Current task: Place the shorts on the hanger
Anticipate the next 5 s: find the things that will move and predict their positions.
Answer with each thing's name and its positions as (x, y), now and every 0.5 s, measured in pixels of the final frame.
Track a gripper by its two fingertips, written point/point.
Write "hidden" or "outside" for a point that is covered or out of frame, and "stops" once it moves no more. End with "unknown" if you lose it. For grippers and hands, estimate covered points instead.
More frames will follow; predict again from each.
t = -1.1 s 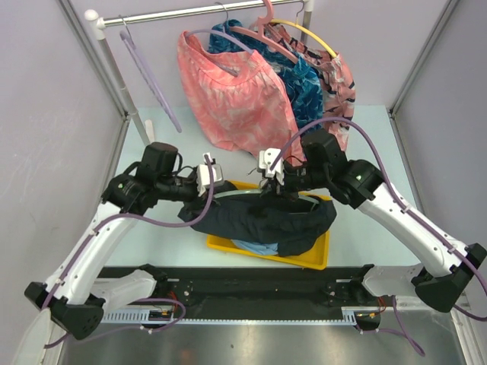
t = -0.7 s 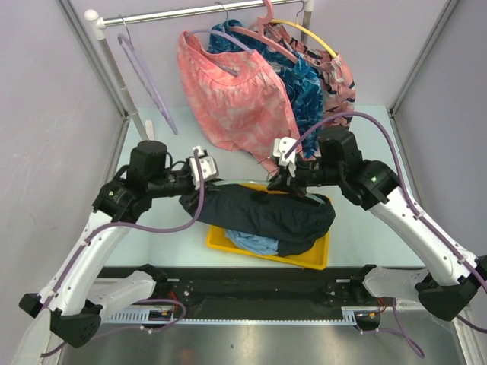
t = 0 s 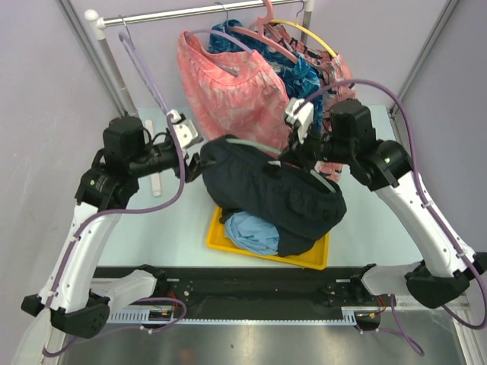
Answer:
black shorts: (272, 192) (270, 185) (264, 185) (259, 185) (260, 185) (254, 169) (241, 125) (232, 118) (227, 114) stops
pale green hanger: (282, 159) (275, 145) (263, 147) (254, 149) (253, 148) (241, 113) (224, 46) (215, 45) stops
robot's left gripper: (204, 141)/(216, 162) (254, 170)/(258, 191) (271, 174)/(270, 185) (279, 173)/(276, 180) (279, 171)/(279, 171) (269, 133)/(269, 133) (255, 56)/(255, 56) (238, 42)/(238, 42) (241, 64)/(239, 70) (229, 76)/(225, 94) (229, 136)/(231, 165)
robot's right gripper: (281, 155)/(281, 154) (268, 144)/(268, 144) (252, 144)/(252, 144) (251, 143)/(251, 143) (247, 140)/(253, 138) (272, 83)/(304, 76) (289, 76)/(323, 70) (288, 79)/(322, 73) (288, 83)/(321, 76) (290, 96)/(323, 88) (294, 125)/(325, 115)

